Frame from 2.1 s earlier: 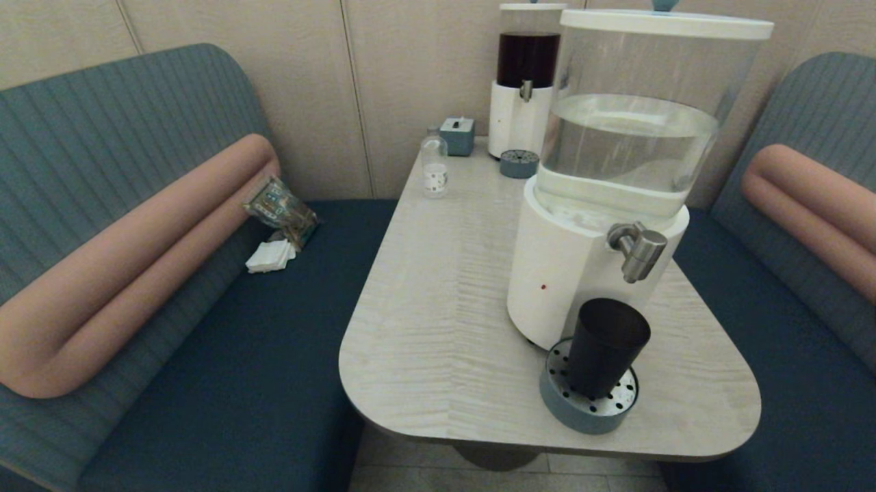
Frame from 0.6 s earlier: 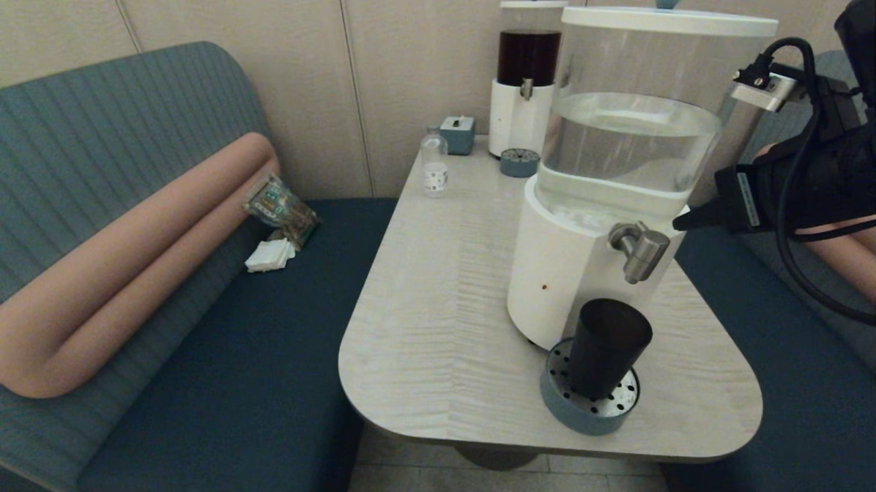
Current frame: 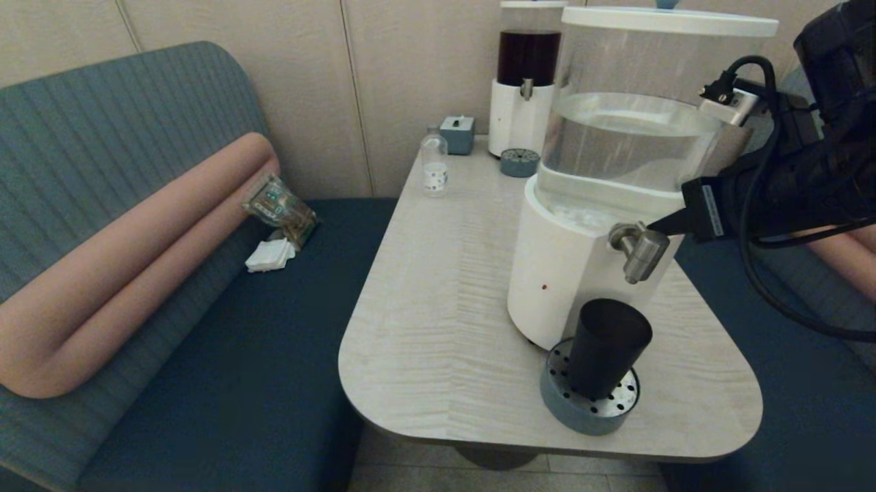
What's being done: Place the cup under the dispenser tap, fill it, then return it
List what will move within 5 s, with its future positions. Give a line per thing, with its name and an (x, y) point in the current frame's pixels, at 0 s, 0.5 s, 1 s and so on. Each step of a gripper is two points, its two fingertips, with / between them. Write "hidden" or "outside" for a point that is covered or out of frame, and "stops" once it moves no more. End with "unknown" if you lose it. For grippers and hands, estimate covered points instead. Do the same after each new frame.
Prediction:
robot's right gripper: (657, 230)/(659, 230) (645, 230)/(647, 230) (634, 224)/(635, 224) (628, 224)/(629, 224) (621, 227)/(622, 227) (642, 203)/(643, 203) (714, 192)/(715, 192) outside outside outside outside

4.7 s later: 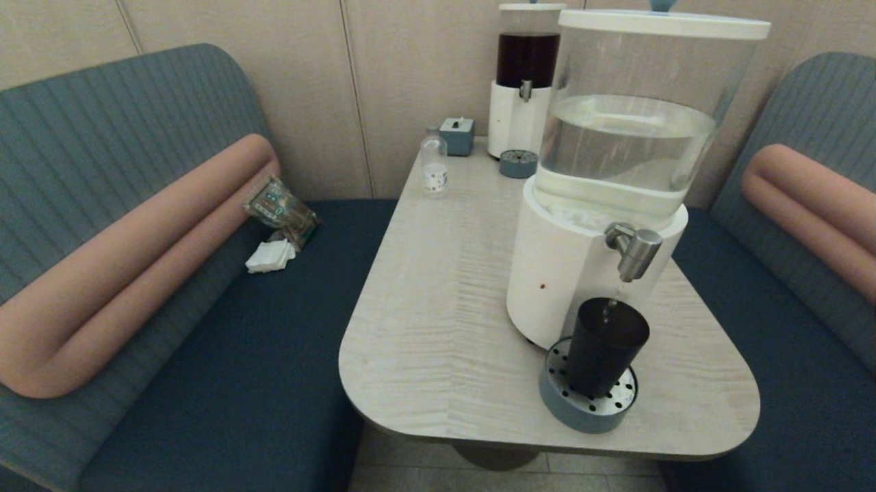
robot's left gripper: outside outside outside outside outside outside outside (222, 84)/(222, 84) (429, 170)/(429, 171) (590, 250)/(591, 252) (623, 265)/(624, 267)

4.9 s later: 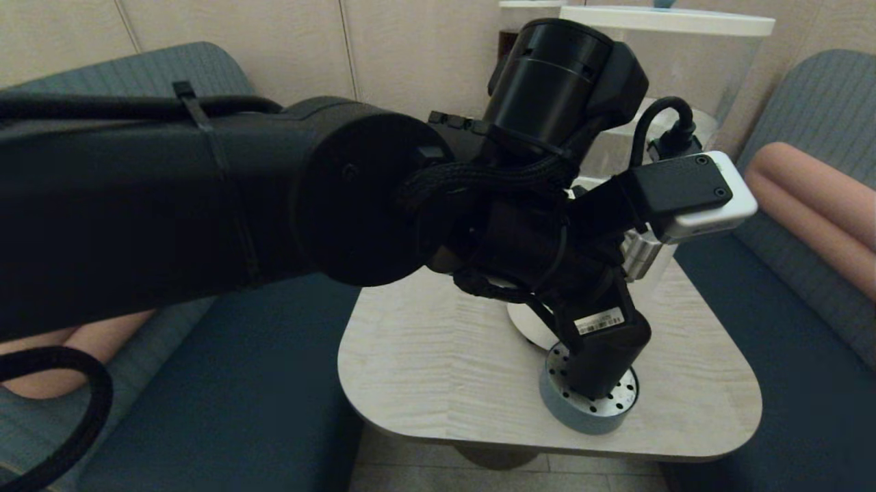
robot's left gripper: (622, 270)/(622, 272) (601, 247)/(602, 249) (607, 229)/(608, 231) (614, 230)/(615, 232) (617, 227)/(618, 229) (618, 226)/(619, 227) (619, 219)/(620, 220) (623, 219)/(624, 221) (629, 214)/(630, 216) (629, 213)/(630, 215) (599, 196)/(600, 197)

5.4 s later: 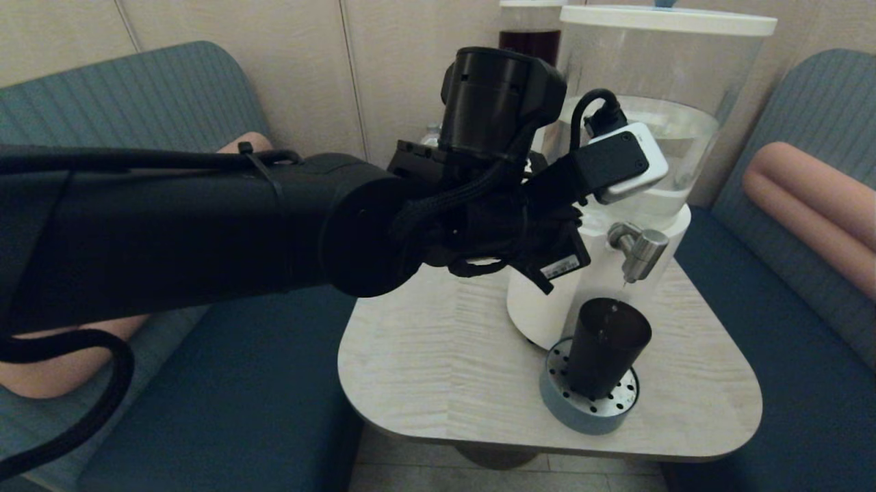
robot's left gripper: (578, 212)/(579, 214) (577, 221)/(577, 223) (602, 231)/(602, 233) (618, 226)/(619, 228) (625, 227)/(625, 229) (629, 223)/(629, 225) (631, 221)/(631, 223) (632, 223)/(632, 225) (631, 216)/(632, 218) (578, 173)/(578, 174) (401, 119)/(402, 121)

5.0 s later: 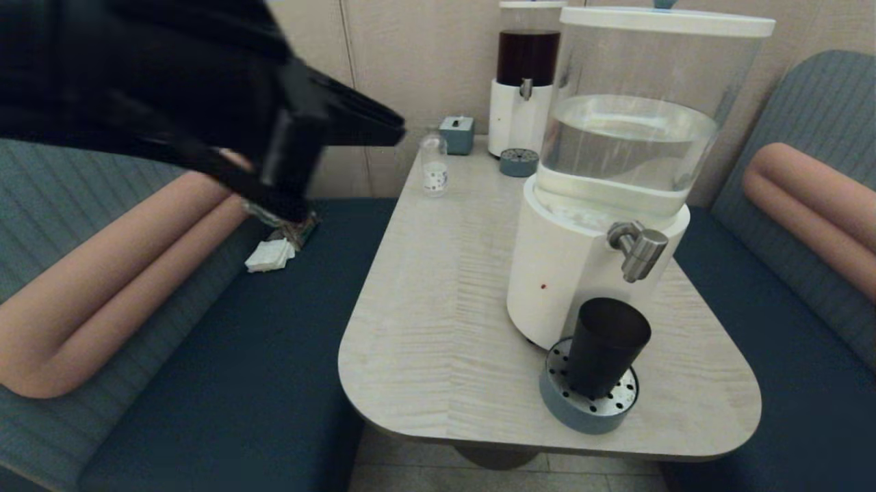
robot's left gripper: (401, 119)/(402, 121) (275, 296)/(275, 298) (361, 277)/(362, 278) (378, 284)/(393, 326) (420, 325)/(440, 408) (463, 324)/(484, 404) (511, 322)/(540, 394) (521, 324)/(553, 388) (533, 319)/(567, 382) (551, 324)/(586, 388) (558, 324)/(594, 388)

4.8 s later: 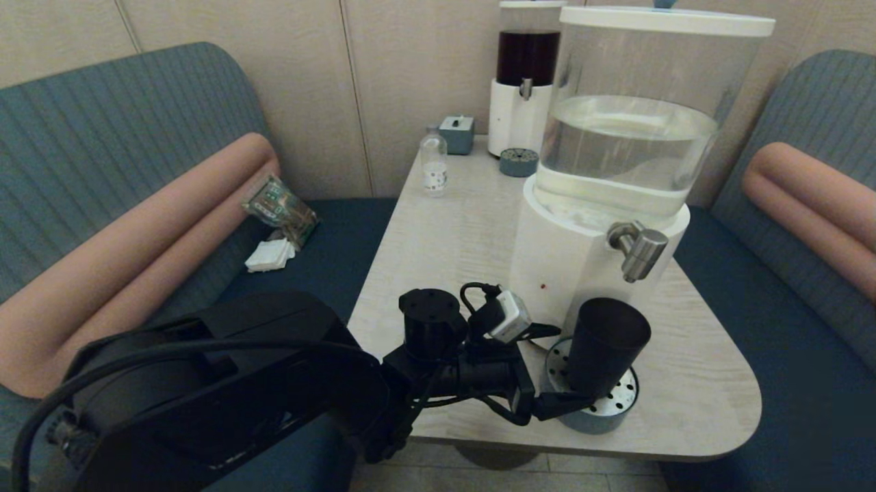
black cup: (608, 348) (608, 348) (608, 348) (608, 348) (605, 344) (600, 339) (596, 343) (554, 334) (468, 282) (395, 234) (388, 244)
robot's left gripper: (557, 326)/(592, 391) (566, 320)/(603, 384) (573, 321)/(611, 385) (577, 316)/(618, 378) (579, 317)/(610, 360) (584, 321)/(609, 355) (581, 327)/(605, 361) (555, 339)/(580, 377) (457, 270)/(480, 293) (385, 228)/(406, 241) (385, 242)/(404, 255)

